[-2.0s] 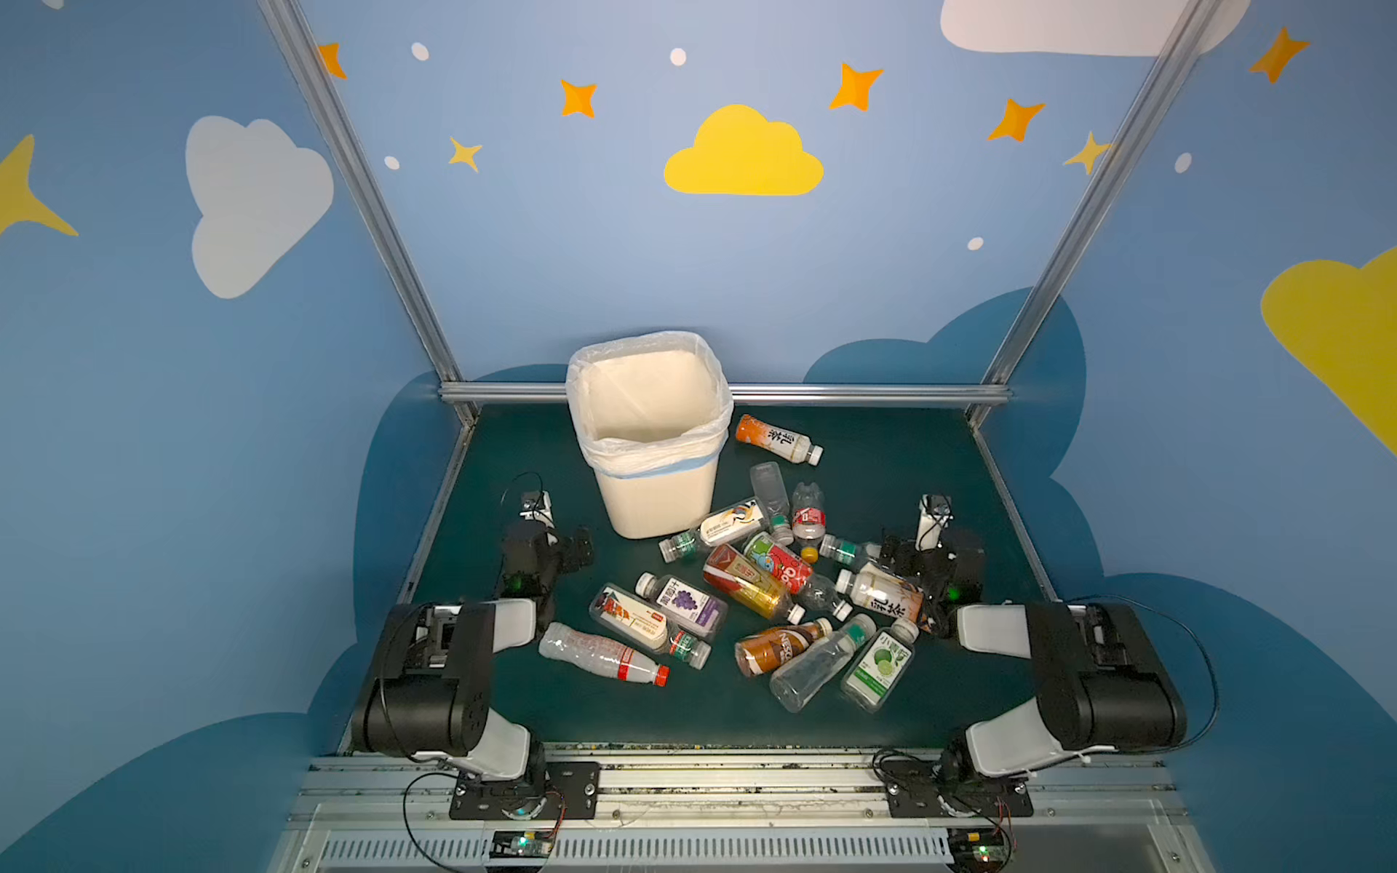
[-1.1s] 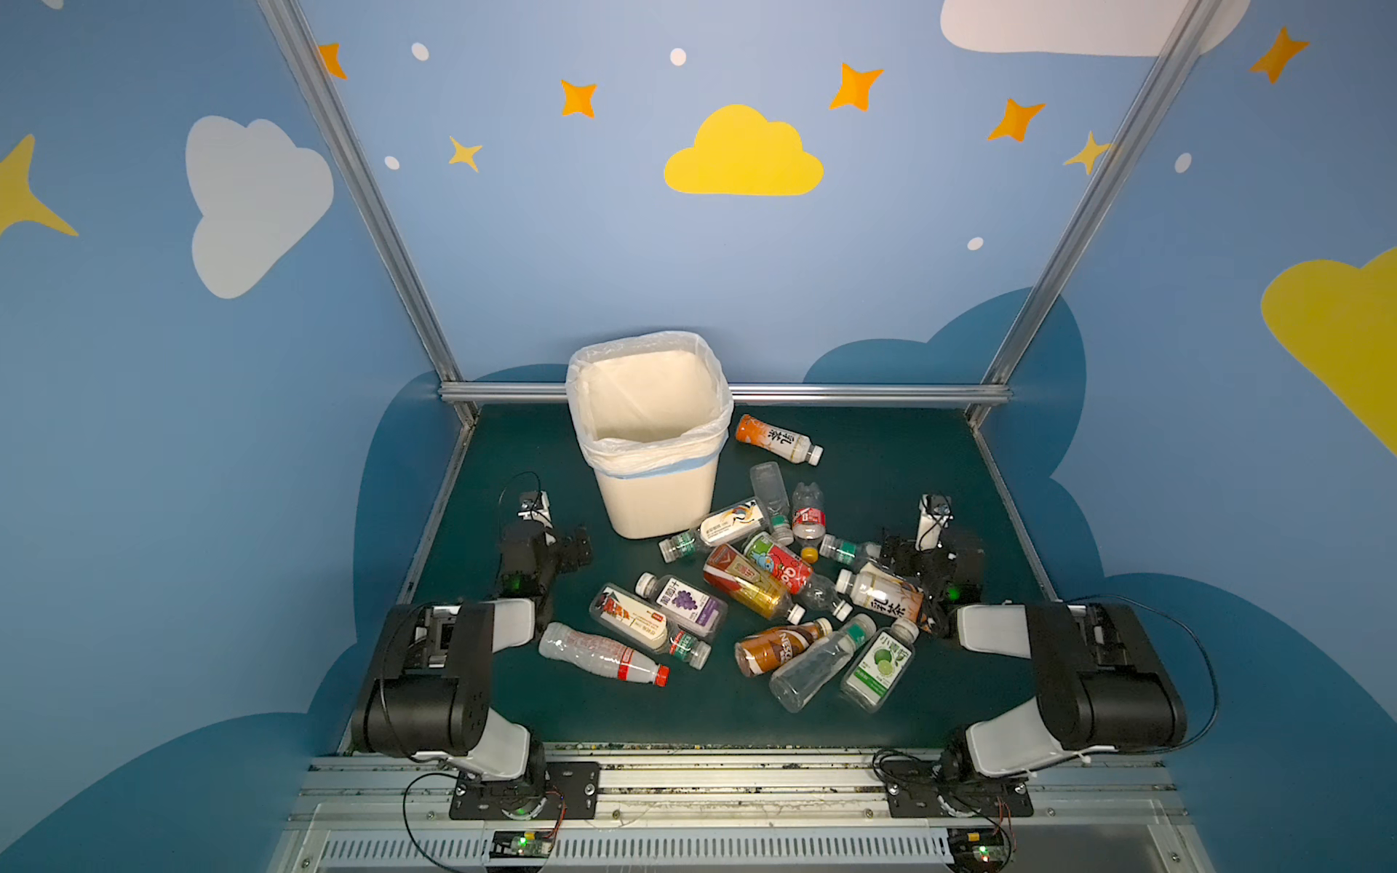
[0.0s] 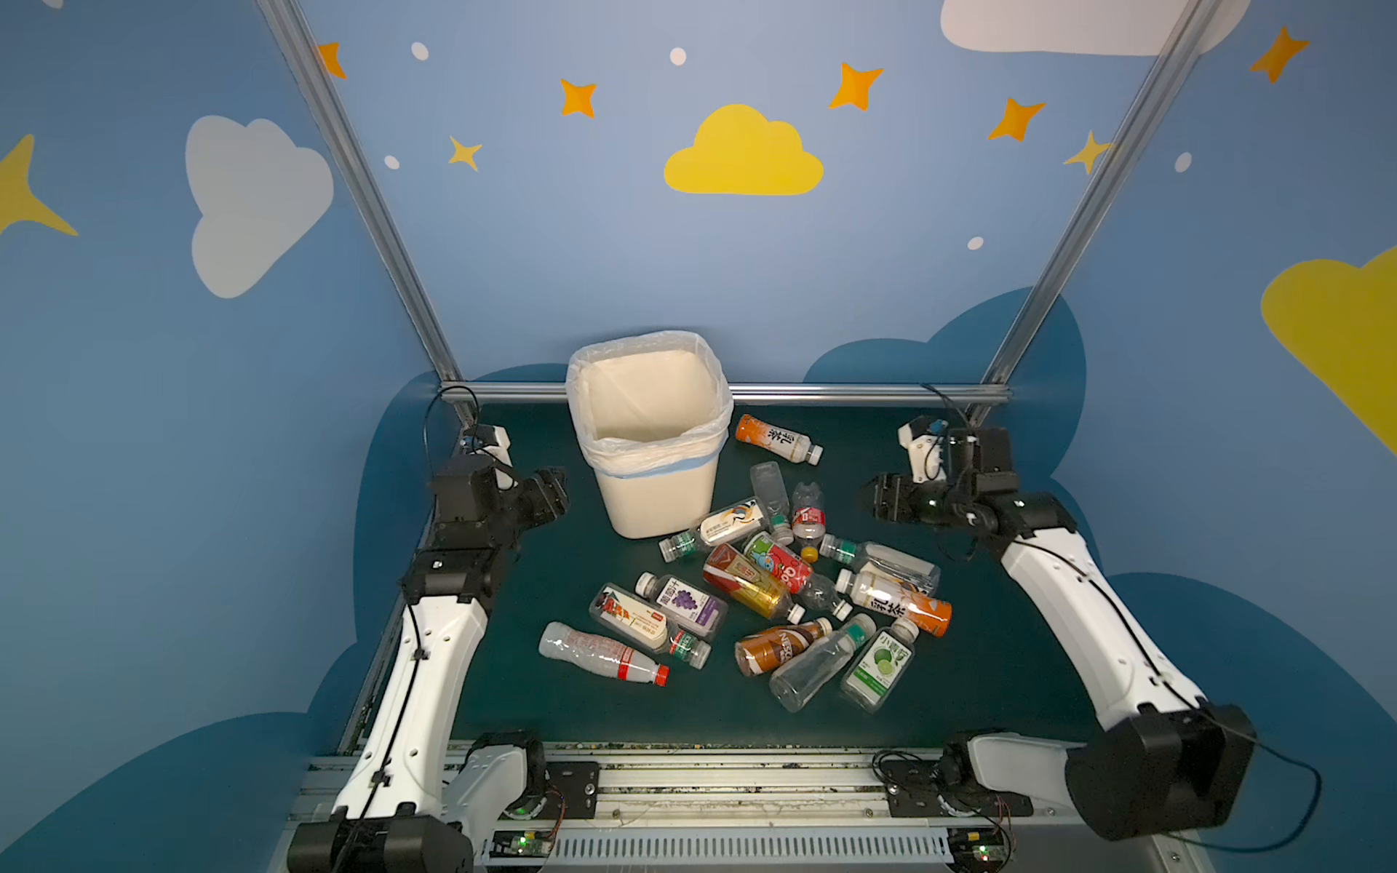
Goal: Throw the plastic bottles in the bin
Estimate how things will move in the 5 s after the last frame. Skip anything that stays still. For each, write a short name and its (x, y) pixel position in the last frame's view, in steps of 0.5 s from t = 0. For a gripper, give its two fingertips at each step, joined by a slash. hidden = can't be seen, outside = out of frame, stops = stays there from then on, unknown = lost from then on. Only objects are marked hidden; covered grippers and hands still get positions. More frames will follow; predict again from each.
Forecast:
cola bottle with yellow cap: (808, 517) (808, 517) (808, 517) (808, 517) (808, 517) (808, 517) (808, 517) (808, 515) (812, 514) (812, 466) (778, 444)
robot's left gripper: (527, 485)/(564, 473) (542, 518)/(582, 492) (510, 542)/(558, 511) (518, 537)/(568, 502) (504, 546)/(559, 512) (510, 546)/(564, 514) (513, 545)/(566, 512) (512, 545)/(565, 512) (512, 548)/(564, 516) stops
robot's right gripper: (858, 493)/(892, 495) (809, 528)/(837, 532) (803, 520)/(832, 524) (798, 517)/(826, 521) (800, 516)/(825, 521) (806, 508)/(826, 516) (811, 493)/(838, 503) (794, 509)/(823, 518) (799, 512)/(819, 519) (814, 488)/(835, 496) (751, 308)/(777, 315)

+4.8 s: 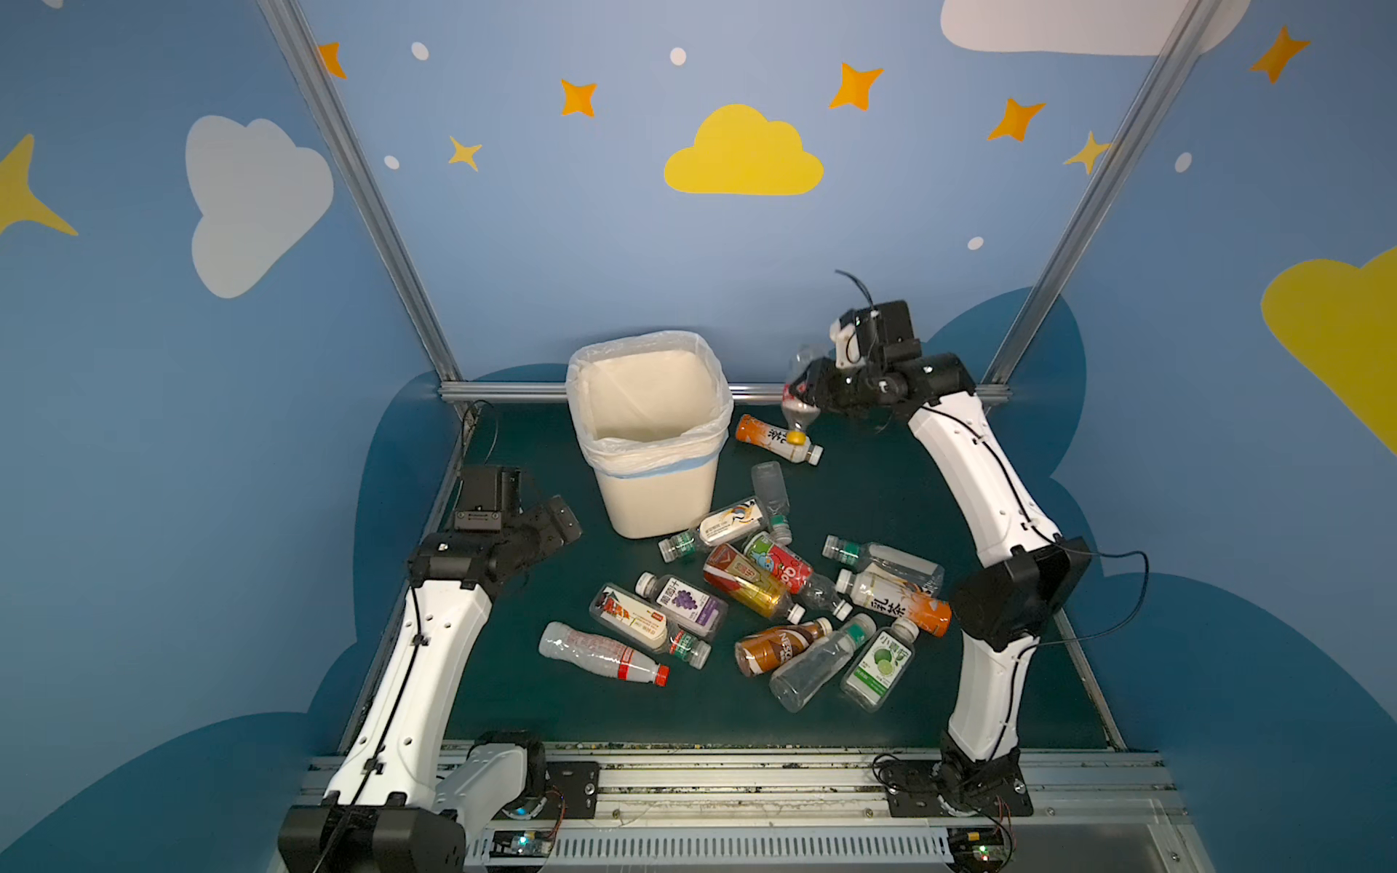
cola bottle with yellow cap: (801, 395) (743, 518) (777, 729) (882, 849) (962, 846) stops
clear bottle with red cap: (600, 655) (600, 655) (588, 669) (594, 680) (612, 679) stops
robot's left gripper: (519, 552)/(571, 520) (526, 553)/(576, 522) (556, 557)/(601, 534) (648, 614)/(691, 620) (643, 627)/(687, 625) (678, 633)/(721, 638) (639, 636)/(683, 628) (586, 653)/(633, 624) (578, 667)/(619, 634) (588, 670)/(629, 641) (592, 665)/(621, 645)
robot's right gripper: (791, 390)/(812, 397) (720, 323)/(750, 335) (764, 381)/(797, 392) (836, 535)/(877, 539) (848, 575)/(891, 583) (859, 568)/(902, 578) (844, 567)/(883, 577) (827, 576)/(864, 582) (823, 572)/(860, 577) (818, 564)/(854, 568) (820, 558)/(855, 562)

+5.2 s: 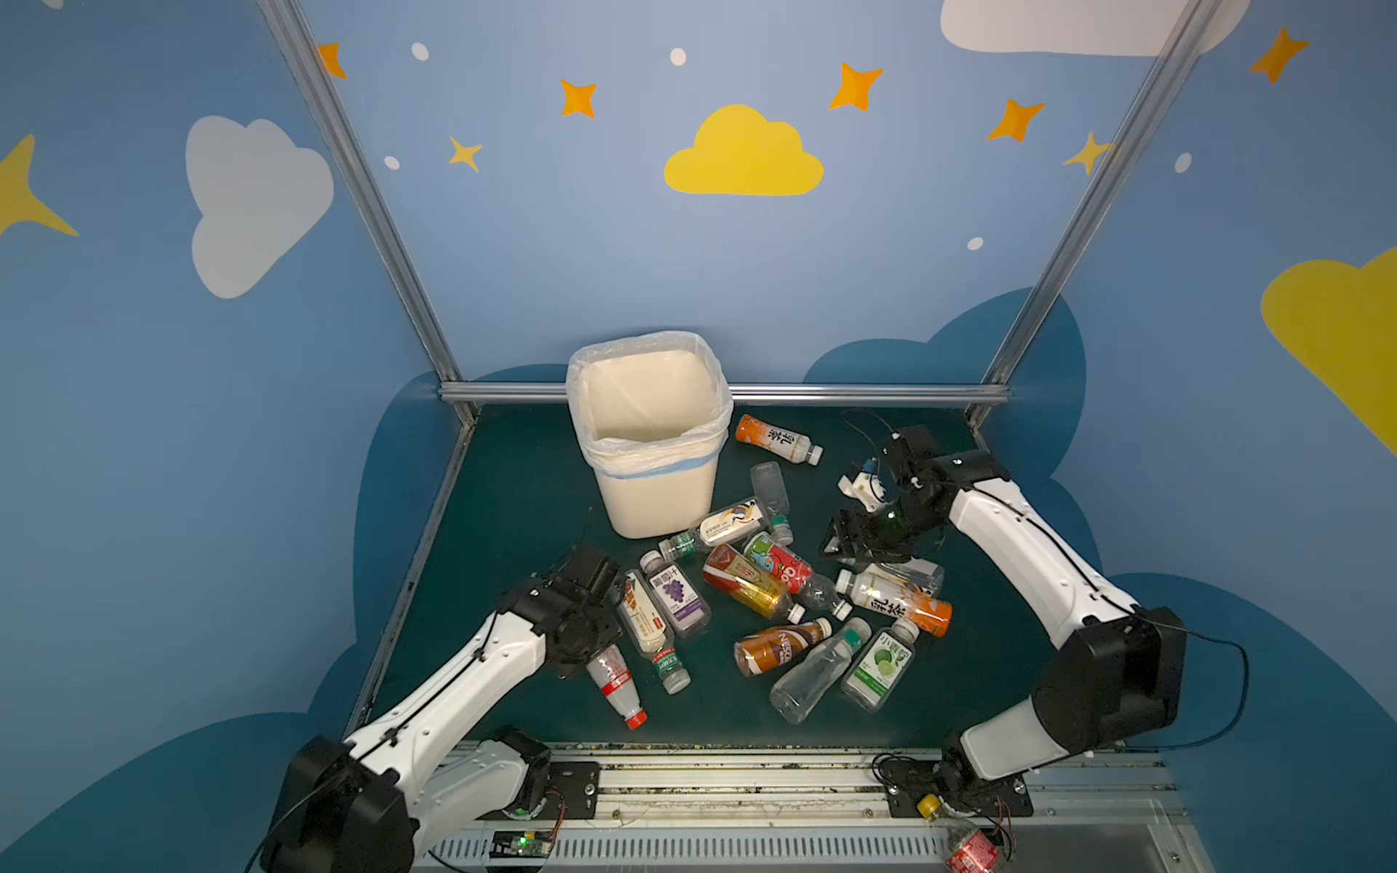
clear bottle with red cap: (607, 666) (562, 566) (594, 343) hidden hidden hidden hidden hidden hidden hidden hidden
brown coffee bottle: (779, 646) (779, 646) (779, 646) (779, 646) (779, 646) (779, 646) (779, 646) (779, 646) (779, 648) (770, 637) (748, 579)
robot's left gripper: (582, 656)/(607, 636) (507, 585)/(533, 558) (563, 309)/(611, 271) (571, 463)/(615, 450) (669, 594)/(709, 601) (721, 622)/(757, 636) (748, 633)/(778, 652) (754, 636)/(786, 659) (756, 642)/(787, 665) (754, 641)/(778, 658) (742, 558)/(769, 574)
robot's right gripper: (821, 554)/(856, 559) (818, 540)/(852, 545) (817, 525)/(850, 530) (824, 534)/(858, 541) (830, 559)/(862, 567) (843, 591)/(874, 599) (850, 599)/(883, 608) stops

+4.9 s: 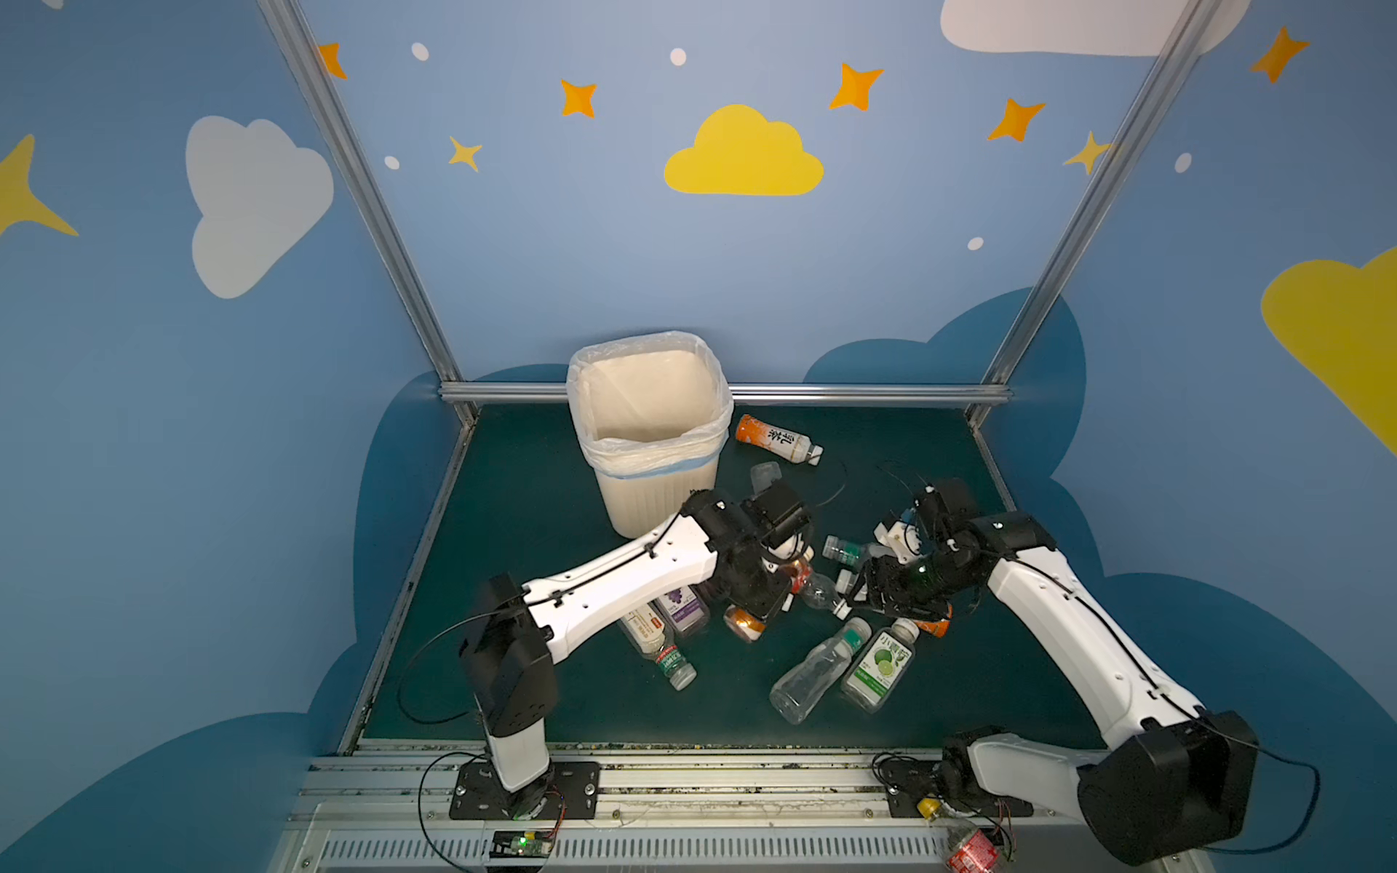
brown coffee bottle: (760, 600) (701, 495) (666, 432) hidden hidden hidden hidden hidden hidden hidden hidden
clear bottle with green neck: (771, 500) (771, 500) (771, 500) (771, 500) (771, 500) (771, 500) (771, 500) (774, 498) (814, 461) (685, 325) hidden
robot's left gripper: (747, 595)/(773, 612) (653, 342)/(714, 355) (614, 389)/(682, 397) (518, 575)/(580, 545) (533, 625)/(584, 586) (544, 582)/(598, 548) (539, 576)/(598, 551) (542, 565)/(603, 550) (542, 560)/(602, 543) (537, 544)/(596, 523) (550, 558)/(604, 536)
robot's right gripper: (850, 602)/(885, 610) (842, 578)/(876, 586) (841, 576)/(874, 583) (805, 580)/(837, 580) (764, 500)/(797, 500) (756, 489)/(790, 487) (753, 492)/(785, 490) (762, 490)/(785, 491) (802, 445)/(825, 451) (693, 292)/(728, 300) (795, 344)/(831, 359)

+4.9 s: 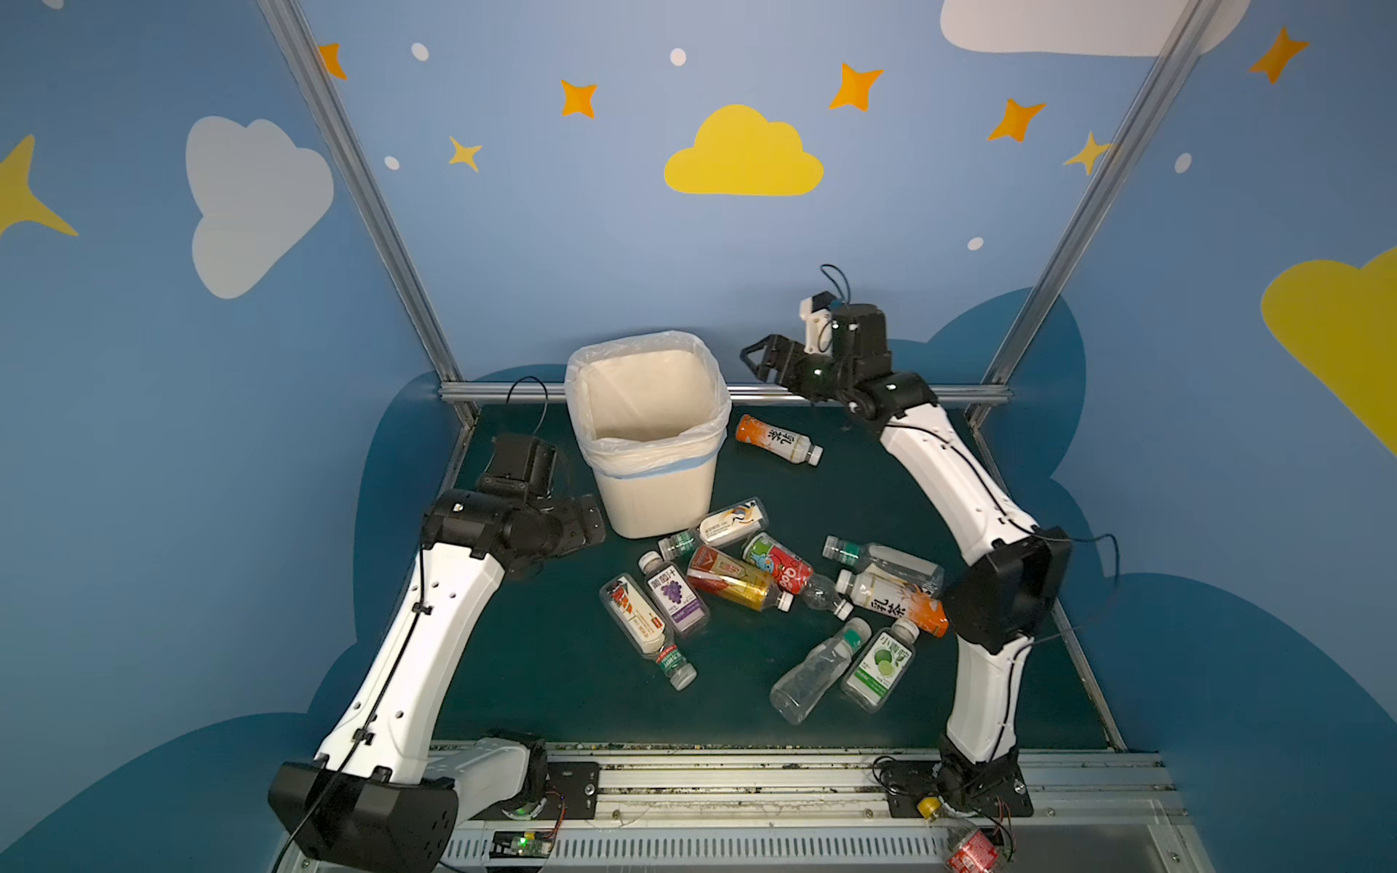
gold and red label bottle: (736, 578) (736, 578) (736, 578) (736, 578) (736, 578) (736, 578) (736, 578) (731, 581) (752, 575) (788, 529) (683, 454)
robot's left gripper: (539, 550)/(597, 528) (598, 575)/(652, 565) (669, 583)/(719, 586) (669, 587)/(721, 587) (670, 584)/(721, 582) (606, 608)/(654, 588) (585, 613)/(630, 586) (578, 612)/(623, 584) (572, 615)/(617, 586) (575, 611)/(620, 584) (578, 603)/(625, 577)
robot's right gripper: (744, 352)/(779, 367) (842, 416)/(884, 421) (868, 543)/(909, 548) (857, 590)/(893, 591) (794, 612)/(825, 605) (739, 603)/(767, 585) (724, 593)/(753, 569) (722, 596)/(750, 572) (742, 594)/(761, 580) (794, 551)/(818, 544) (700, 342)/(739, 337)

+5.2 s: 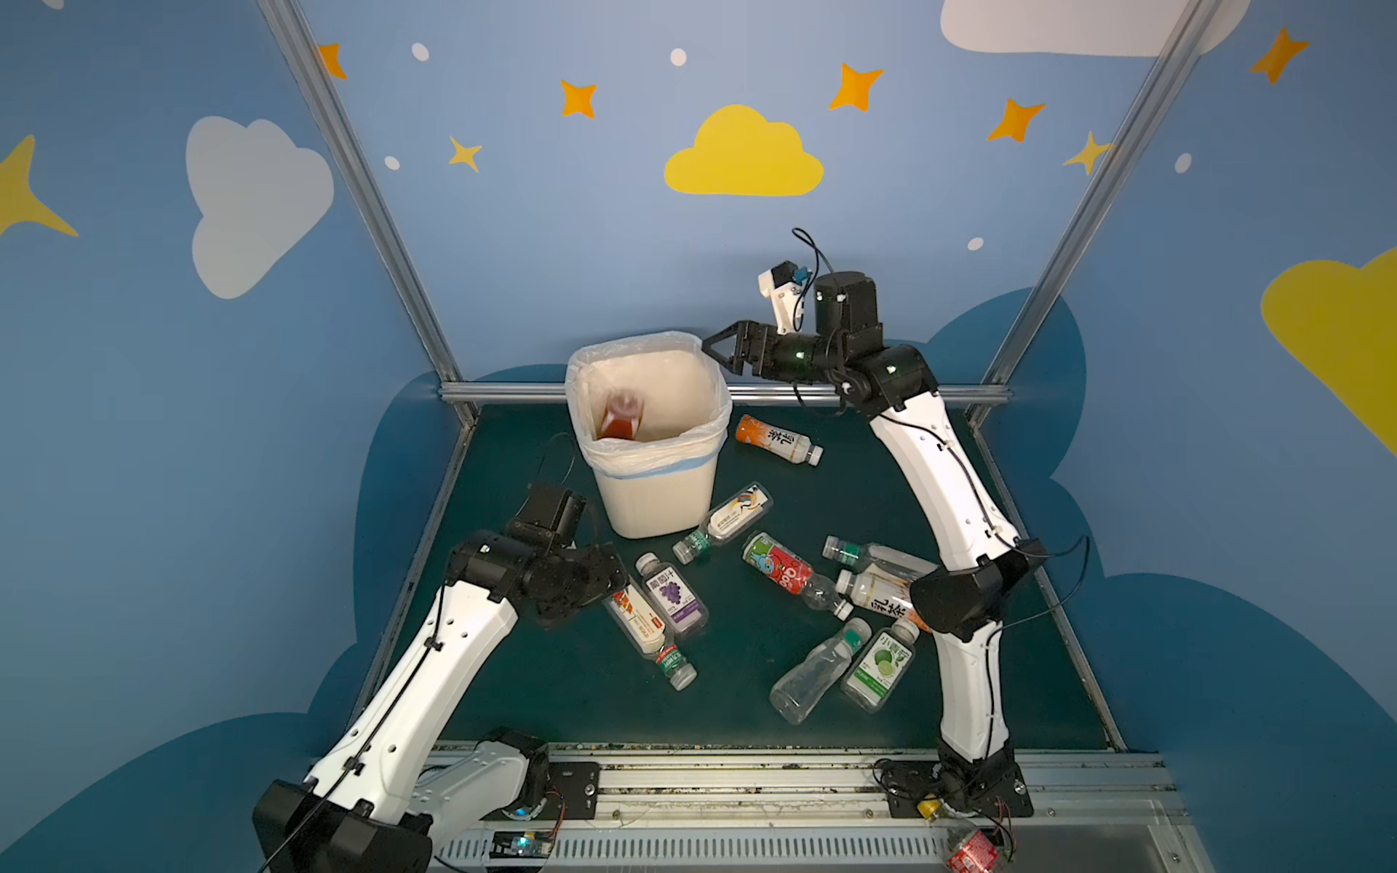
gold and red label bottle: (620, 421) (648, 443) stops
tea bottle with red and white label: (644, 629) (644, 629) (644, 629) (644, 629) (644, 629) (644, 629) (642, 632) (638, 641) (615, 650) (577, 636) (572, 487)
robot's left gripper: (579, 605)/(626, 579) (574, 637)/(618, 609) (592, 646)/(634, 617) (610, 635)/(650, 609) (619, 624)/(657, 603) (609, 617)/(647, 598) (605, 618)/(643, 599) (608, 621)/(639, 605) (586, 633)/(612, 617) (540, 619)/(565, 599) (560, 328)/(616, 296)
robot's right gripper: (706, 344)/(740, 351) (827, 391)/(864, 397) (820, 514)/(857, 519) (811, 512)/(846, 518) (810, 510)/(845, 514) (812, 507)/(848, 510) (813, 509)/(848, 513) (813, 508)/(849, 514) (814, 509)/(849, 516) (796, 507)/(832, 512) (785, 494)/(820, 497)

